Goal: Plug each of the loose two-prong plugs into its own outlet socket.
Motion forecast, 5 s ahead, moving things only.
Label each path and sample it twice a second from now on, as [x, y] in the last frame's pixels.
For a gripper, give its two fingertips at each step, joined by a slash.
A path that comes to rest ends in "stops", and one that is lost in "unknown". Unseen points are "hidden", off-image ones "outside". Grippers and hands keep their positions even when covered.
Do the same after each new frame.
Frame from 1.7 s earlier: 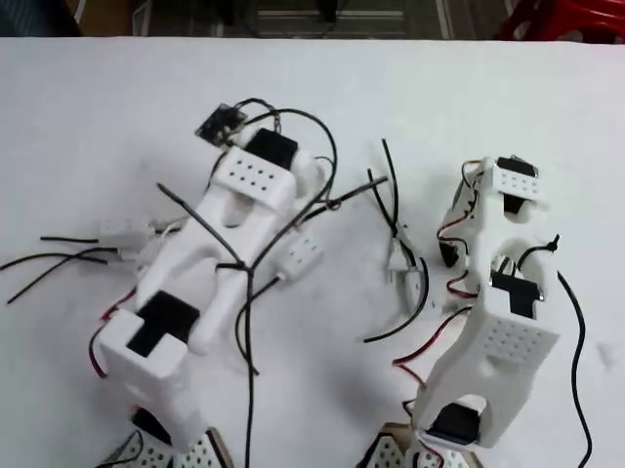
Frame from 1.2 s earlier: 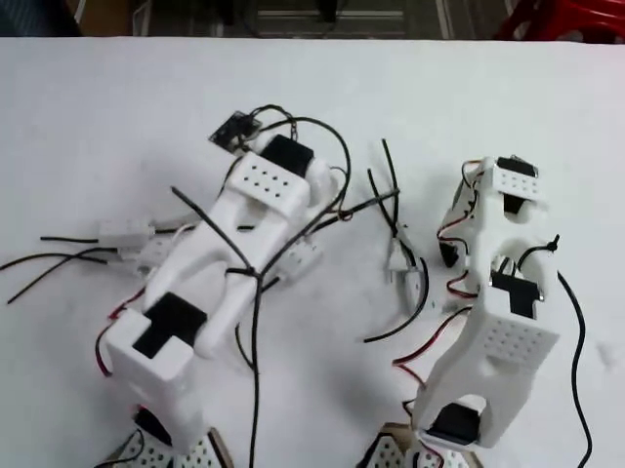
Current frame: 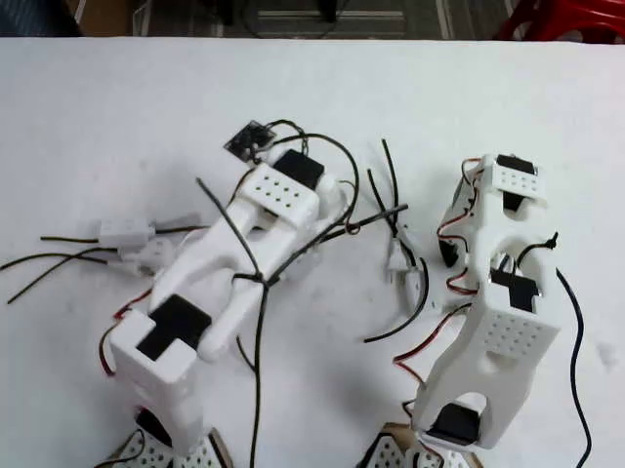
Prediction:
white two-prong plug with curved cord: [296, 246] [293, 242] [284, 253] [278, 265] [274, 271] [274, 277] [267, 290] [260, 297] [258, 295] [243, 244] [223, 138]
white outlet socket with curved cord: [298, 259] [297, 258] [284, 270] [273, 281] [263, 285] [257, 286] [255, 290] [249, 287] [245, 280] [230, 229] [204, 134]
left gripper: [287, 242]/[301, 251] [284, 239]/[298, 248] [276, 250]/[291, 257] [270, 262]/[286, 268] [265, 268]/[289, 272] [266, 269]/[313, 264] [245, 283]/[292, 285] [232, 295]/[267, 307] [234, 291]/[262, 299] [222, 237]/[244, 246] [202, 133]/[219, 144]

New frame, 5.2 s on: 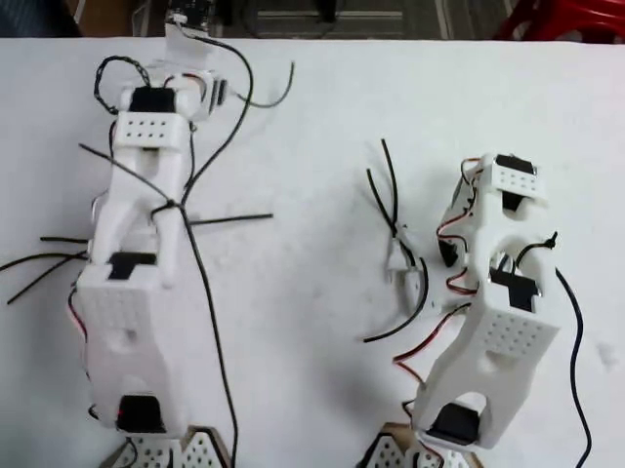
white two-prong plug with curved cord: [215, 90] [209, 117] [212, 117] [212, 117] [213, 116] [216, 114] stops
white outlet socket with curved cord: [192, 93] [186, 115] [187, 115] [187, 115] [188, 114] [191, 113] stops
white multi-hole socket with black cord: hidden hidden [176, 224] [174, 223] [182, 232] [204, 256] [226, 280] [237, 307] [245, 334] stops
white outlet socket with straight cord: [126, 233] hidden hidden hidden [136, 236] [160, 259] [183, 283] [191, 327] [196, 375] stops
left gripper: [194, 86]/[210, 96] [183, 109]/[203, 117] [163, 137]/[207, 153] [157, 188]/[189, 198] [164, 230]/[188, 236] [189, 257]/[211, 263] [215, 283]/[235, 290] [211, 290]/[244, 298] [200, 292]/[251, 302] [185, 303]/[231, 316] [195, 333]/[229, 350]

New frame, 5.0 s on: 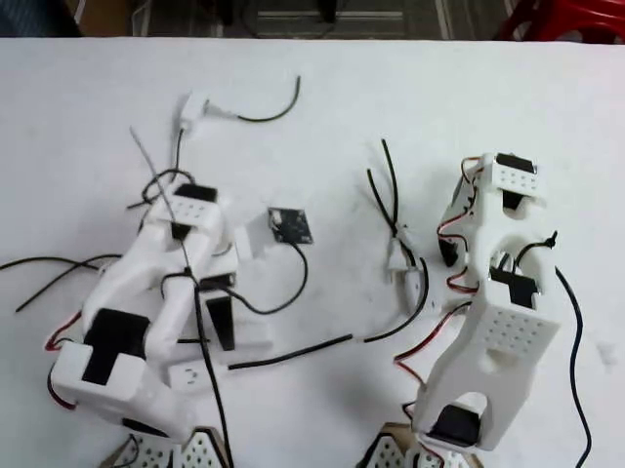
white multi-hole socket with black cord: [245, 334] [255, 298] [251, 250] [257, 257] [266, 262] [264, 241] [245, 216] [248, 213] [255, 213] [259, 214] hidden
left gripper: [195, 333]/[229, 350] [211, 316]/[232, 324] [200, 278]/[215, 284] [204, 290]/[223, 297] [213, 293]/[232, 299] [206, 263]/[222, 266] [170, 226]/[186, 226] [206, 226]/[222, 227] [221, 205]/[238, 207] [268, 188]/[284, 193] [343, 214]/[360, 222]

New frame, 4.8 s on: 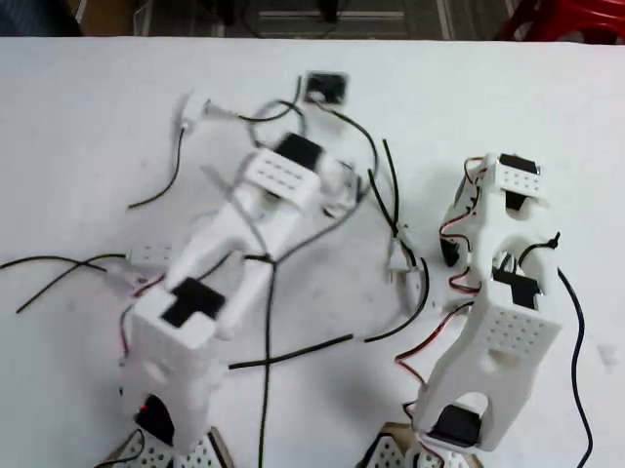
white two-prong plug with black cord: [396, 256] [398, 257] [400, 259] [400, 258] [400, 256] [400, 254] [355, 210] [297, 155] [263, 138] [247, 153] [230, 183]
white outlet socket with black cord: [413, 290] [414, 290] [420, 291] [424, 292] [425, 292] [427, 292] [426, 292] [425, 292] stops
left gripper: [327, 202]/[343, 210] [368, 233]/[385, 241] [389, 250]/[407, 258] [393, 252]/[410, 261] [393, 251]/[410, 260] [393, 251]/[409, 260] [351, 210]/[366, 212] [298, 160]/[311, 153] [270, 145]/[281, 131] [257, 164]/[254, 138] [244, 194]/[233, 167]
right gripper: [459, 267]/[449, 266] [470, 264]/[460, 262] [475, 262]/[465, 261] [476, 262]/[466, 261] [477, 262]/[467, 261] [477, 262]/[468, 261] [478, 262]/[468, 261] [478, 262]/[468, 261] [478, 262]/[468, 261] [485, 256]/[476, 254] [447, 184]/[435, 182]

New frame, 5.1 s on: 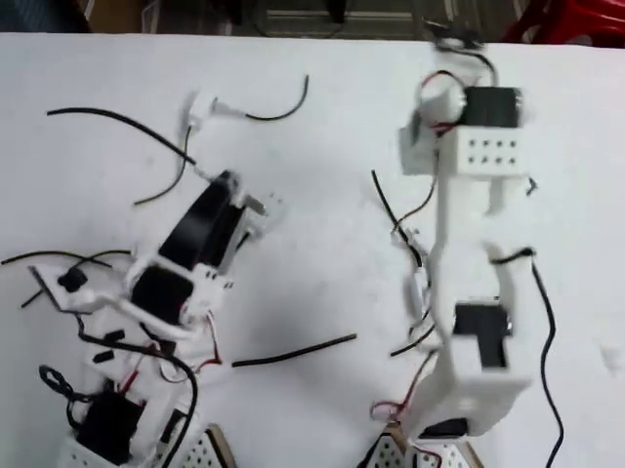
white two-prong plug with black cord: [227, 189] [220, 187] [214, 185] [208, 182] [213, 183] [230, 184] [228, 183] [222, 181] [235, 185] [247, 181] [243, 163]
left gripper: [241, 200]/[229, 174] [233, 195]/[219, 171] [225, 189]/[209, 168] [217, 184]/[198, 165] [221, 188]/[202, 168] [234, 192]/[221, 172] [233, 191]/[218, 171] [228, 189]/[212, 169] [238, 192]/[223, 173] [247, 187]/[237, 166] [251, 169]/[255, 152]
right gripper: [437, 166]/[425, 164] [373, 166]/[361, 167] [309, 166]/[297, 170] [244, 166]/[232, 174] [250, 154]/[237, 162] [307, 169]/[295, 176] [271, 177]/[259, 185] [257, 144]/[244, 151] [299, 142]/[287, 149] [401, 192]/[388, 198] [436, 226]/[423, 230]

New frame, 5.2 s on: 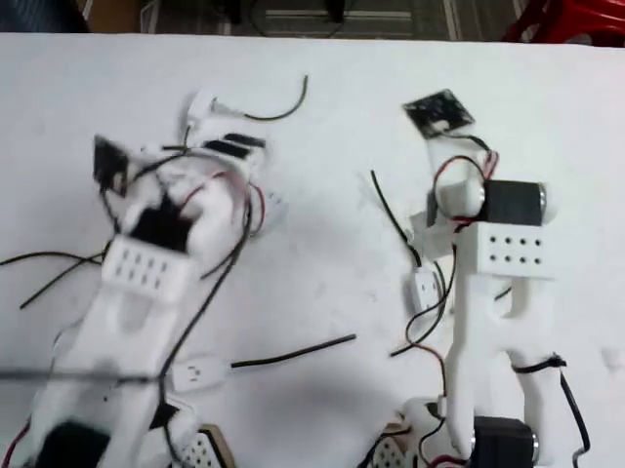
white two-prong plug with black cord: [238, 154] [255, 168] [262, 175] [260, 178] [260, 183] [266, 186] [275, 188] [284, 190] [277, 192] [273, 194] [261, 191]
left gripper: [251, 161]/[264, 145] [252, 167]/[269, 168] [252, 175]/[271, 182] [250, 181]/[267, 189] [251, 183]/[267, 190] [259, 186]/[275, 193] [268, 188]/[284, 195] [277, 190]/[293, 197] [270, 193]/[287, 199] [266, 195]/[284, 202] [249, 209]/[270, 222]
right gripper: [441, 230]/[429, 234] [456, 270]/[444, 271] [461, 288]/[449, 287] stops

